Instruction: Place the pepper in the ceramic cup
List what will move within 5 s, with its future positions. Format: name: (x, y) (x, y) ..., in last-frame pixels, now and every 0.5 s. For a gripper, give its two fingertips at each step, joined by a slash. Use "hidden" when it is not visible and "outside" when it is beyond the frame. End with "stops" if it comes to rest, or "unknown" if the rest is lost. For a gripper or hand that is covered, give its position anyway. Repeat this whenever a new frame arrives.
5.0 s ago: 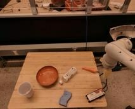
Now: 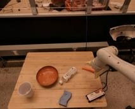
orange pepper: (90, 70) (90, 70) (91, 70) (91, 70) (91, 70) (91, 71) (91, 71) (92, 71) (92, 71) (92, 71) (93, 72)
robot's right gripper: (94, 78)/(85, 66) (94, 79)/(84, 68) (94, 79)/(84, 69) (94, 79)/(83, 69) (94, 78)/(83, 69) (93, 78)/(82, 69) (92, 78)/(82, 70) (92, 78)/(82, 70) (92, 78)/(82, 70) (91, 77)/(83, 70) (88, 74)/(86, 72)

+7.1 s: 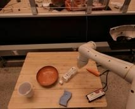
robot's right gripper: (78, 69)/(77, 68) (79, 70)/(74, 65) (91, 73)/(85, 60) (92, 73)/(93, 61) (93, 74)/(94, 62) (94, 75)/(94, 64) (94, 76)/(94, 65) (95, 77)/(92, 65) (95, 77)/(91, 65) (94, 78)/(88, 67) (95, 79)/(90, 67)

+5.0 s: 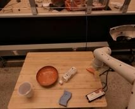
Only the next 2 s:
robot's right gripper: (95, 79)/(90, 67) (96, 79)/(91, 68) (98, 80)/(93, 69) (95, 76)/(93, 72) (93, 77)/(91, 71)

